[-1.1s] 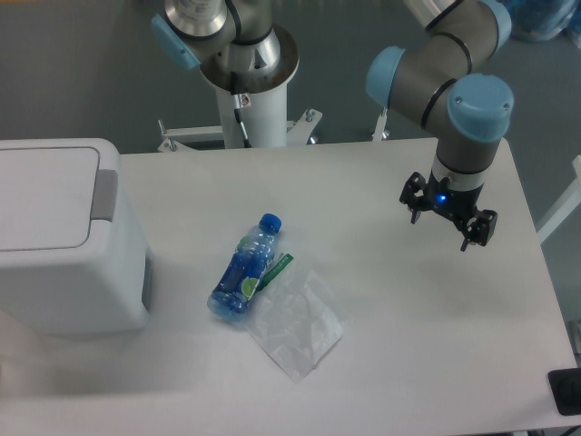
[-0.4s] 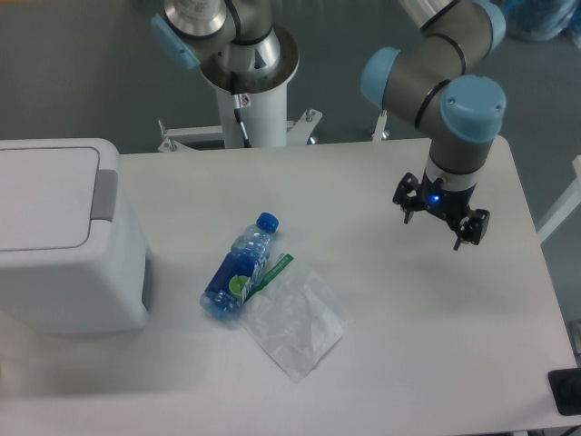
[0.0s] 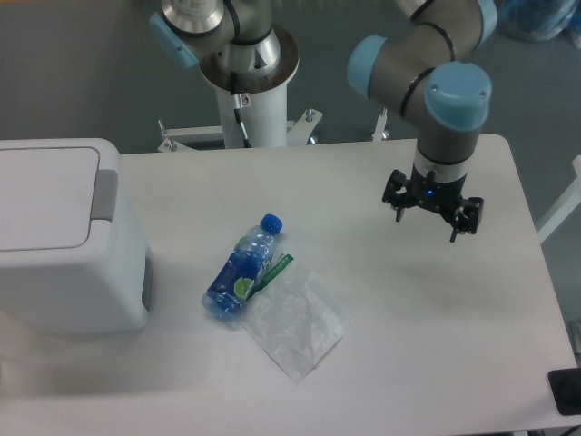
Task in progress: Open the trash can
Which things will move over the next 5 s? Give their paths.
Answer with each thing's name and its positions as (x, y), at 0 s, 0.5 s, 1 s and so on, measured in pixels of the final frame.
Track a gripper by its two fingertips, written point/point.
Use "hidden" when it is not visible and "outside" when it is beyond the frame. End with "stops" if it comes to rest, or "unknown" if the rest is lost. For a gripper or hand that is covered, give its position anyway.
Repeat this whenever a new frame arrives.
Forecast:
gripper: (453, 235)/(403, 217) (422, 246)/(368, 228) (353, 242)/(293, 226) (281, 233)/(218, 219) (234, 216)/(165, 202) (204, 211)/(134, 197) (193, 202)/(126, 188) (169, 202)/(103, 187) (168, 210)/(103, 195) (171, 215)/(106, 201) (172, 218)/(107, 204)

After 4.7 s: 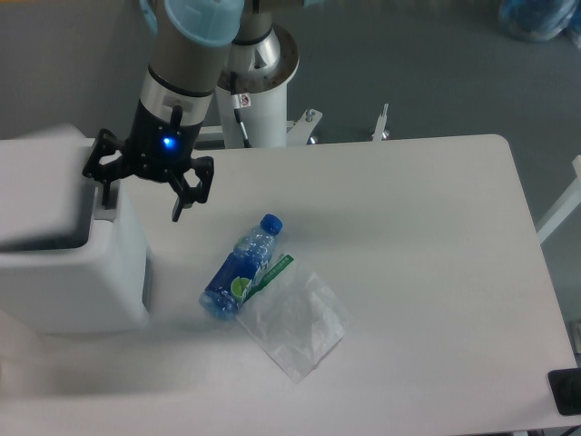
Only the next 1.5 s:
gripper: (171, 216)/(107, 202) (172, 218)/(107, 203) (170, 218)/(102, 202) (236, 237)/(170, 230)

